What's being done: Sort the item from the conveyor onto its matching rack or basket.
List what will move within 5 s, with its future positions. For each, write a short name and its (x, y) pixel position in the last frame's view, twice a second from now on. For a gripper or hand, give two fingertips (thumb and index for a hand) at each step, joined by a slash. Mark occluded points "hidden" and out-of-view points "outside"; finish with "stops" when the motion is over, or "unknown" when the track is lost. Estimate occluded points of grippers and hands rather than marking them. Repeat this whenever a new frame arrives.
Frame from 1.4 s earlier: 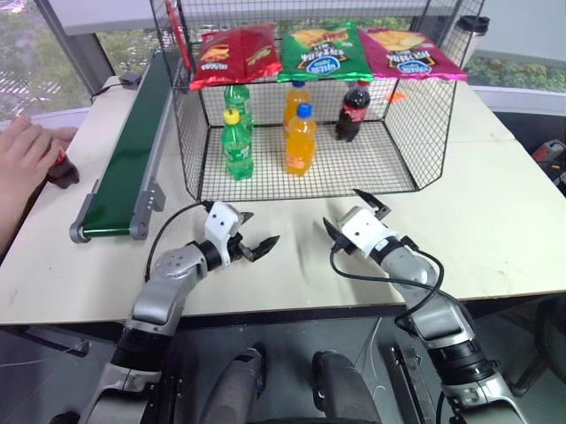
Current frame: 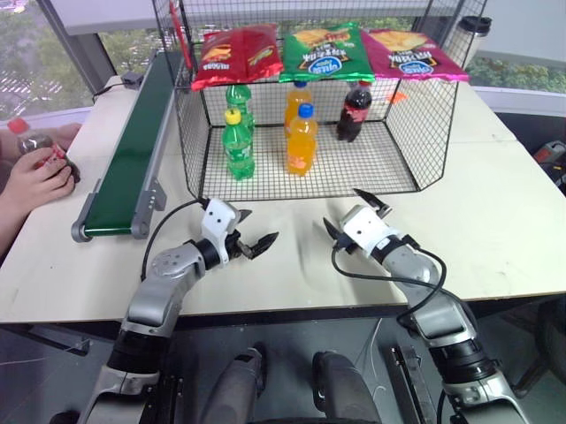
cola bottle: (47, 155) (69, 116) (104, 96) (132, 85) (119, 110) (107, 140) (94, 169) (130, 182) (229, 186) (280, 198) (291, 197)
left gripper: (252, 211)/(279, 232) (215, 201)/(250, 215) (170, 189)/(215, 193) (110, 177)/(166, 171) (64, 185)/(119, 178) (73, 187)/(125, 183) (81, 188)/(130, 187) (126, 189)/(169, 195) (224, 193)/(257, 211) (276, 205)/(302, 226) (285, 206)/(312, 228)
right gripper: (323, 217)/(353, 188) (310, 216)/(338, 187) (295, 213)/(321, 185) (280, 216)/(302, 189) (274, 225)/(294, 194) (275, 224)/(295, 194) (275, 222)/(296, 193) (277, 212)/(299, 182) (278, 187)/(303, 157) (279, 181)/(303, 151) (285, 177)/(306, 158)
hand on the right: (21, 157)/(52, 151) (13, 151)/(44, 141) (12, 167)/(38, 163) outside outside outside outside outside outside outside outside

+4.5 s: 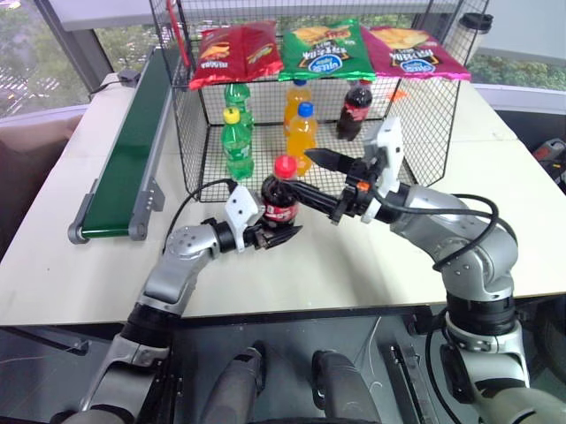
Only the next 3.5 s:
cola bottle: (280, 198) (291, 197) (294, 202) (331, 165) (355, 148) (369, 145) stops
left gripper: (276, 205)/(302, 226) (285, 206)/(312, 228) (289, 198)/(321, 224) (277, 204)/(302, 233) (262, 198)/(290, 224) (253, 196)/(283, 218) (247, 198)/(278, 220) (242, 201)/(272, 223)
right gripper: (279, 181)/(303, 151) (285, 177)/(306, 158) (285, 181)/(305, 165) (327, 139)/(350, 129) (350, 119)/(376, 112) (361, 112)/(392, 107) (358, 154)/(390, 142) (338, 210)/(363, 191)

